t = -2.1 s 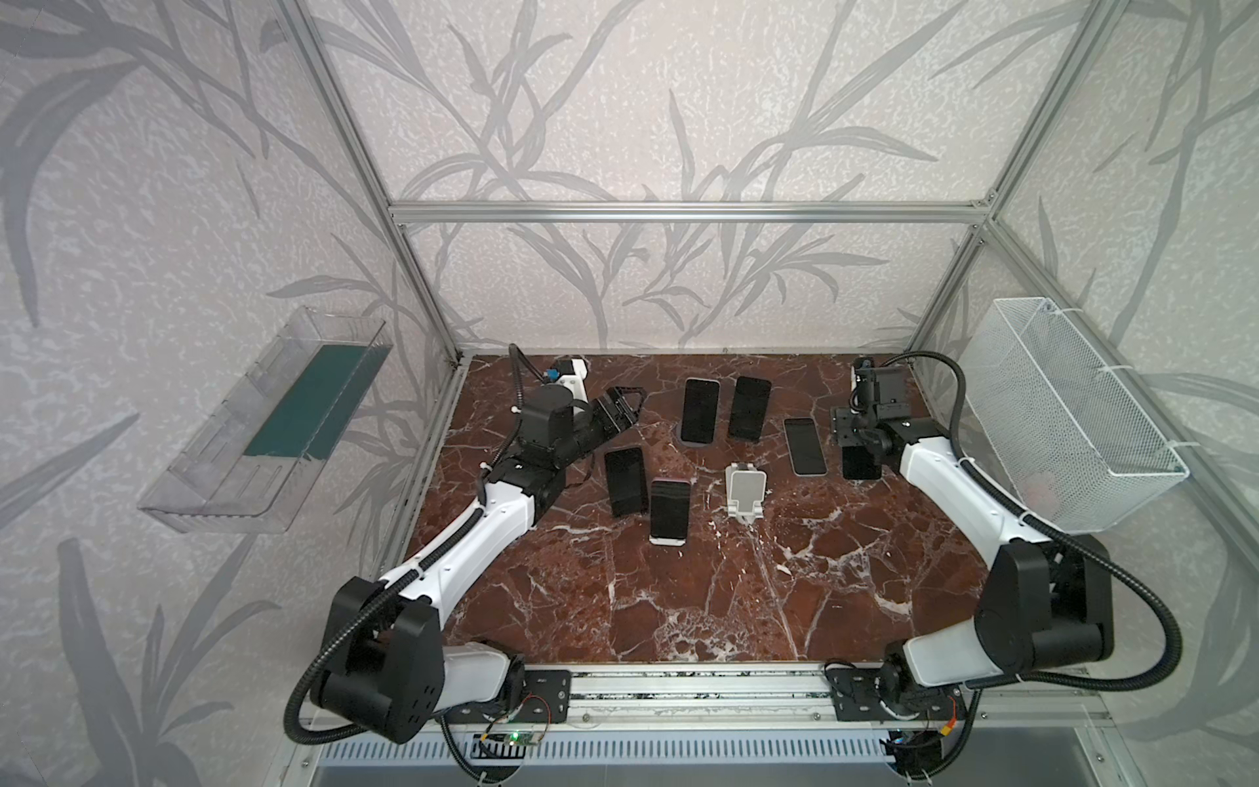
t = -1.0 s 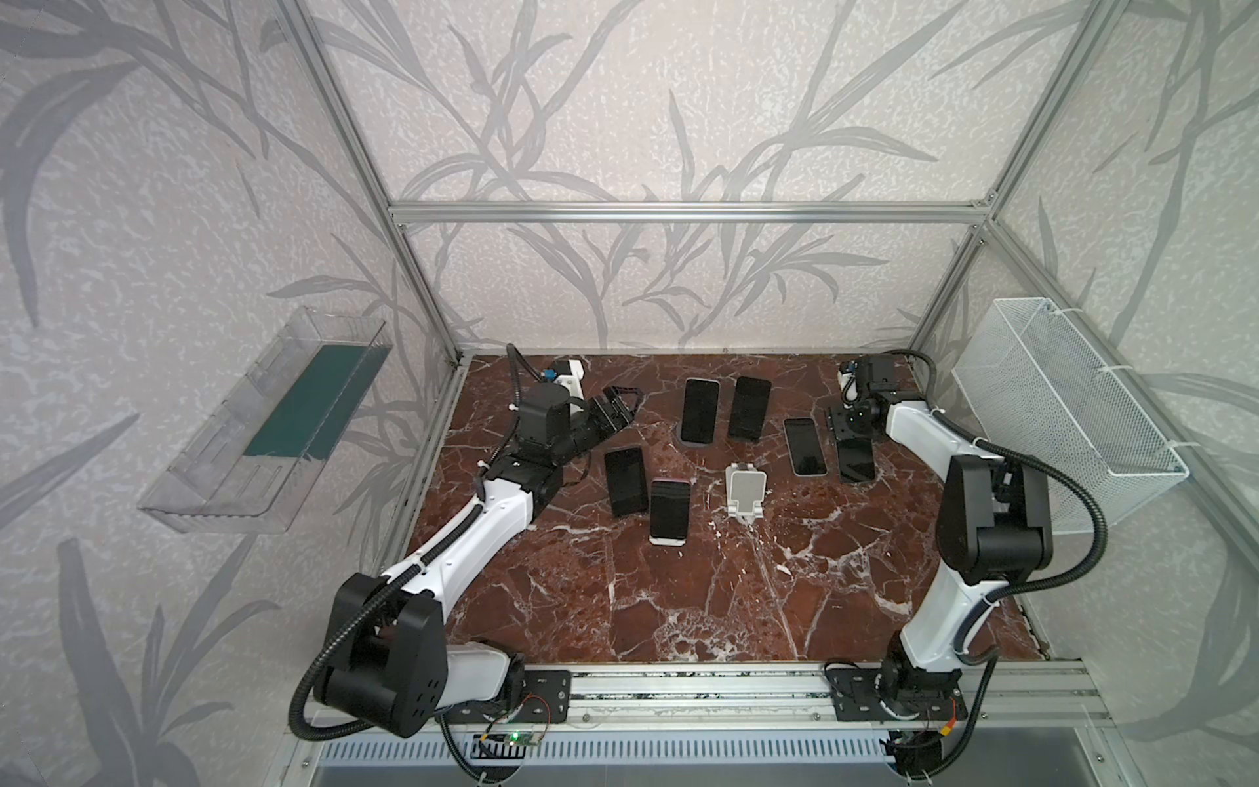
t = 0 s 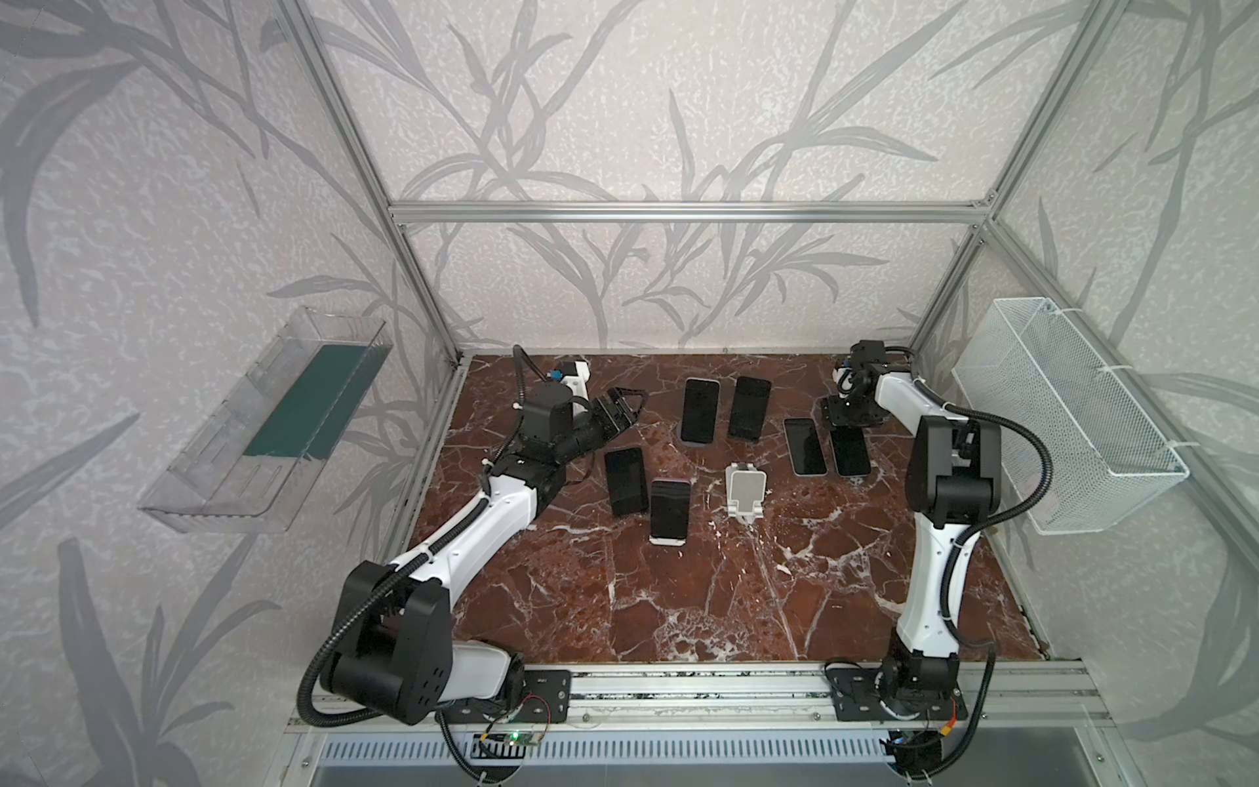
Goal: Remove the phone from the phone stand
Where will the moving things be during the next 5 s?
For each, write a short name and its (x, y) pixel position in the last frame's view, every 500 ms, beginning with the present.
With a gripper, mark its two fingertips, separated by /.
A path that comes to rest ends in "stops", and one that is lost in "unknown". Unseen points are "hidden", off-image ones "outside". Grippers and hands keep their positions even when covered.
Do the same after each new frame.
robot's left gripper: (625, 413)/(647, 394) (624, 412)/(647, 395) (624, 412)/(647, 395) (625, 413)/(647, 396) (655, 415)/(697, 413) (715, 444)/(768, 447) (733, 474)/(785, 477) (725, 483)/(771, 488) (731, 482)/(765, 488) stops
robot's right gripper: (824, 424)/(854, 422) (817, 427)/(846, 427) (815, 425)/(846, 426) (815, 419)/(850, 423) (843, 394)/(883, 414) (842, 435)/(871, 464) (864, 436)/(890, 472) (861, 433)/(887, 468) (856, 433)/(881, 467) (855, 431)/(878, 464) (852, 430)/(873, 460)

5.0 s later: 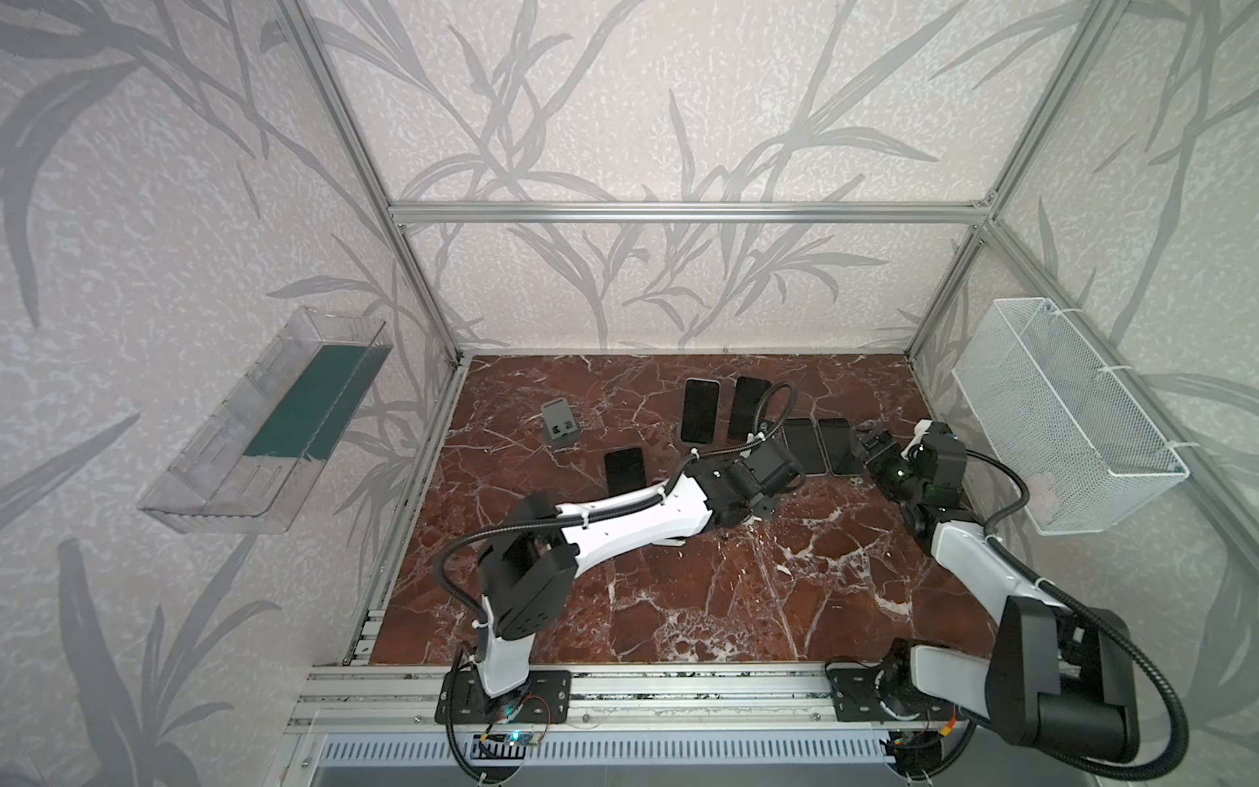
white phone stand: (748, 500) hidden hidden (525, 451) stops
robot's left gripper: (736, 474)/(770, 486) (648, 405)/(685, 408) (507, 418)/(538, 404) (503, 446)/(530, 431) (495, 454)/(530, 433) (478, 420)/(521, 390) (511, 364)/(550, 341) (528, 393)/(560, 368) stops
robot's right gripper: (852, 430)/(873, 460) (844, 432)/(865, 462) (840, 434)/(861, 463) (840, 433)/(862, 462) (840, 434)/(863, 461) (839, 428)/(864, 455) (793, 446)/(832, 455) (684, 481)/(736, 470) (639, 471)/(696, 462) (640, 474)/(695, 472) (646, 475)/(699, 478)

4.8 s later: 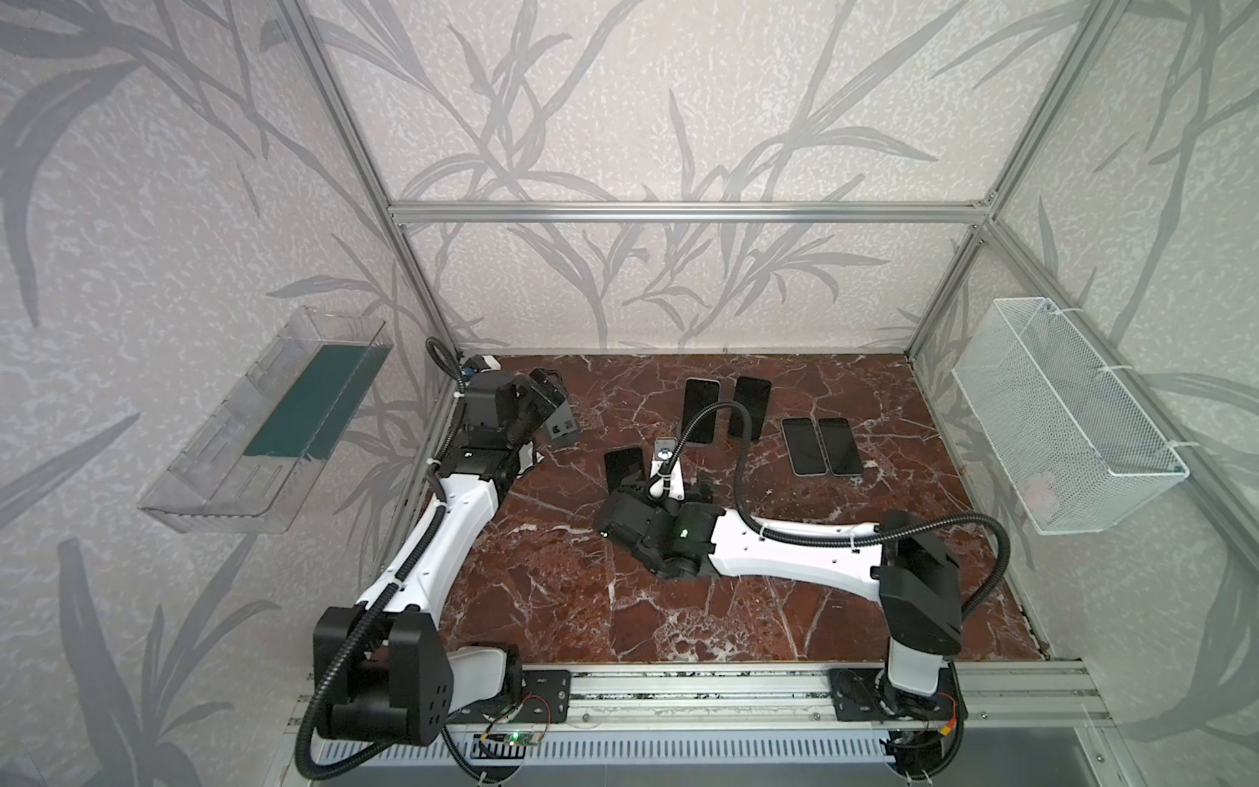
black phone: hidden hidden hidden hidden hidden hidden hidden hidden (702, 500) (771, 501) (825, 517)
robot's left gripper: (530, 402)/(557, 373) (533, 401)/(559, 372) (535, 402)/(560, 374) (536, 403)/(561, 375) (538, 403)/(562, 374) (540, 401)/(563, 374) (544, 399)/(566, 372) (551, 401)/(575, 376) (562, 401)/(586, 378) (605, 411)/(639, 398) (622, 412)/(655, 402)
robot's right gripper: (641, 472)/(696, 473) (646, 478)/(699, 480) (647, 472)/(694, 476) (649, 474)/(693, 478) (652, 478)/(692, 481) (652, 478)/(690, 480) (644, 483)/(682, 477) (656, 475)/(694, 469) (675, 467)/(712, 460) (764, 456)/(800, 456) (818, 489)/(855, 495)

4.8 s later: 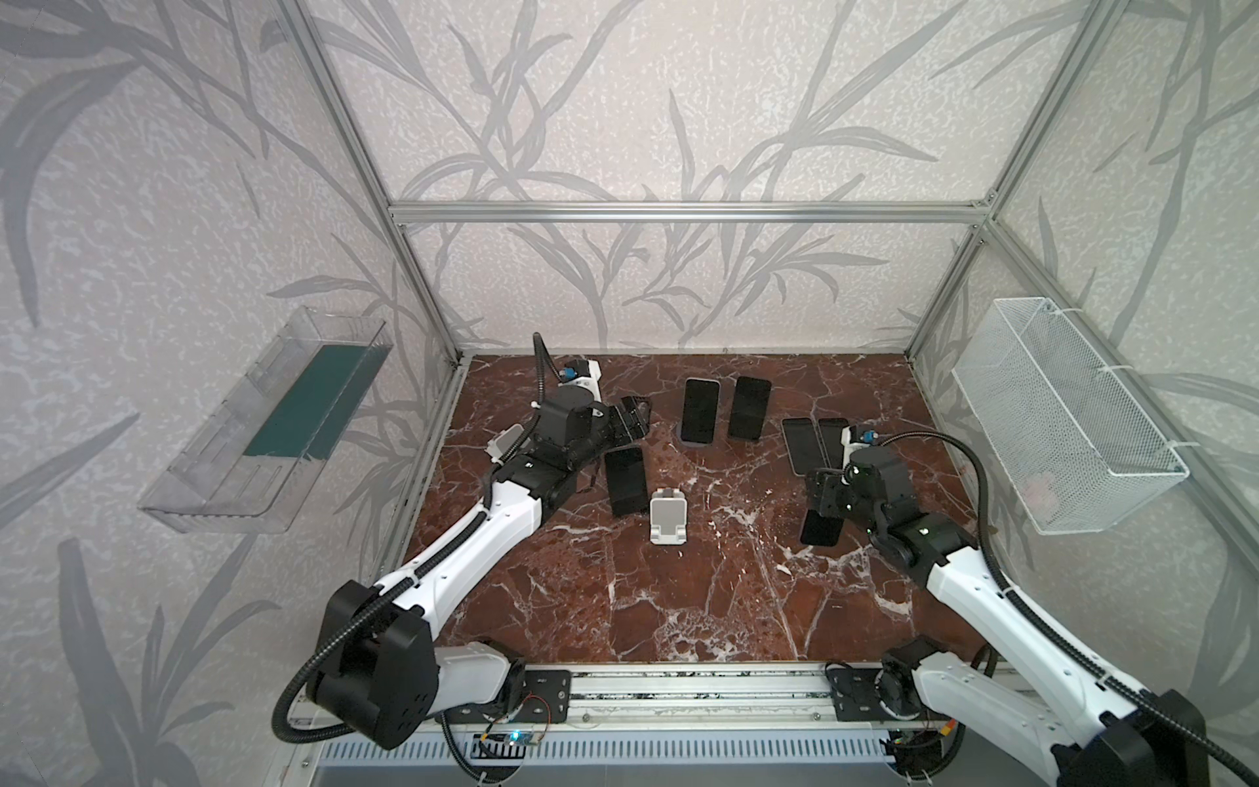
robot's left gripper: (617, 412)/(651, 401) (629, 412)/(662, 401) (633, 419)/(666, 408) stops
robot's right gripper: (807, 477)/(844, 480) (823, 497)/(860, 505) (811, 498)/(847, 506) (808, 491)/(844, 494) (804, 508)/(839, 506) stops

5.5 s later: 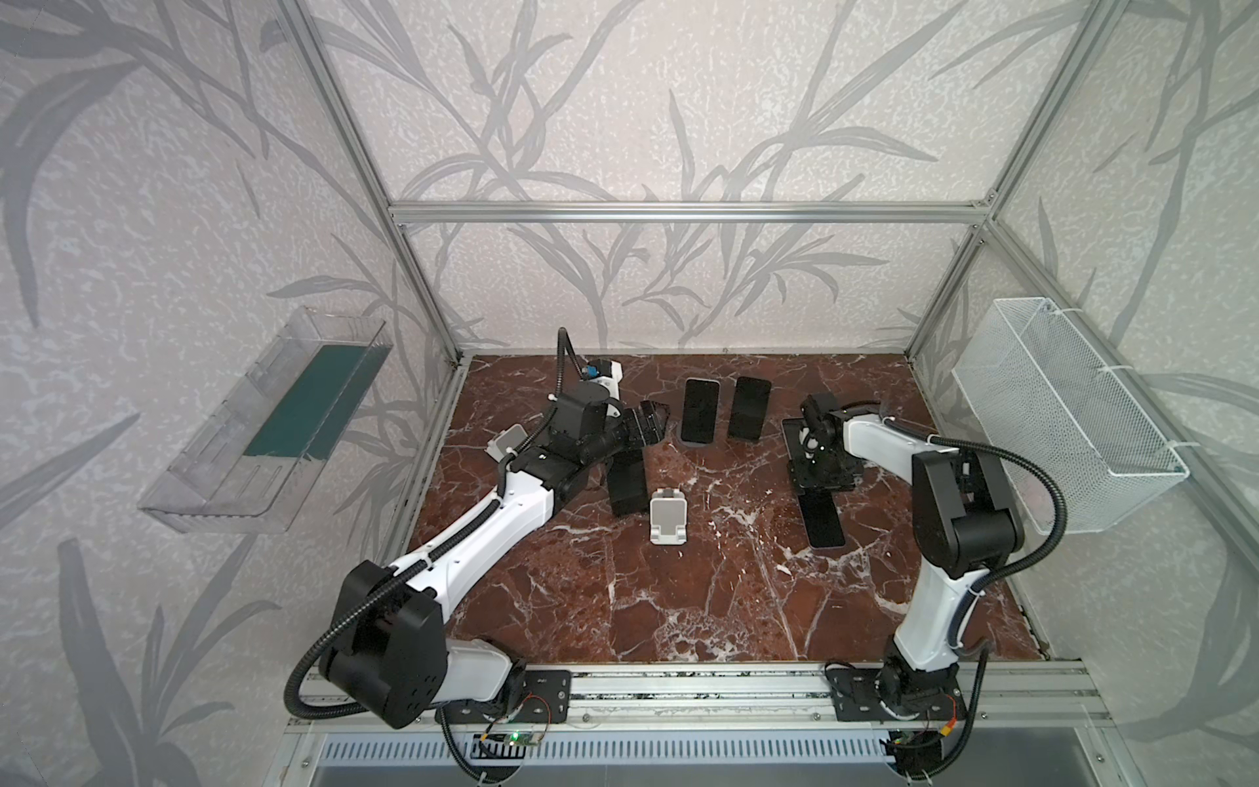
white phone stand: (669, 517) (669, 517) (669, 517) (669, 517) (669, 517) (669, 517) (669, 517) (671, 514) (671, 475) (630, 382) (622, 380)
robot's left gripper: (634, 416)/(670, 409) (634, 416)/(670, 409) (617, 417)/(660, 408) (620, 472)/(672, 471) (634, 519)/(685, 519) (645, 516)/(693, 517) (652, 506)/(688, 508) (659, 503)/(691, 509) (664, 461)/(698, 471) (607, 357)/(642, 354) (597, 366)/(626, 361)
robot's right gripper: (794, 492)/(828, 491) (794, 492)/(833, 490) (795, 456)/(840, 454) (796, 449)/(845, 449) (793, 455)/(841, 456) (788, 463)/(835, 463) (786, 463)/(833, 463) (786, 465)/(832, 465) (787, 465)/(832, 465) (781, 465)/(824, 466) (782, 471)/(824, 473)

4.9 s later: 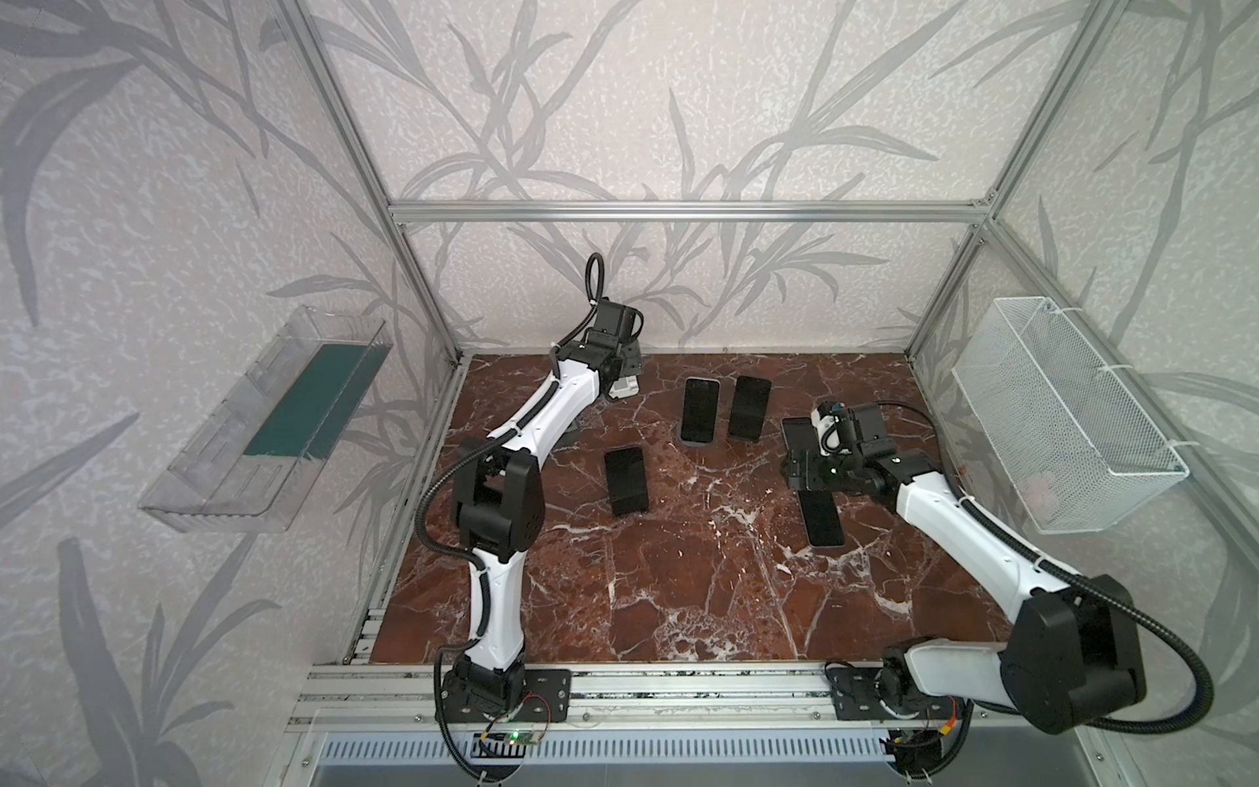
white phone stand: (624, 376) (617, 396) (612, 415) stops
robot's left gripper: (602, 361)/(631, 356) (596, 393)/(623, 388) (589, 407)/(623, 402) (577, 365)/(622, 356) (546, 397)/(590, 378) (526, 400)/(565, 374) (517, 405)/(553, 377) (522, 407)/(555, 378) stops
robot's right gripper: (781, 470)/(822, 472) (781, 476)/(822, 479) (782, 475)/(823, 478) (784, 463)/(827, 465) (750, 462)/(796, 460) (652, 473)/(704, 459) (603, 470)/(653, 458) (597, 455)/(647, 445) (602, 457)/(647, 448) (603, 455)/(639, 448) (600, 460)/(635, 449)

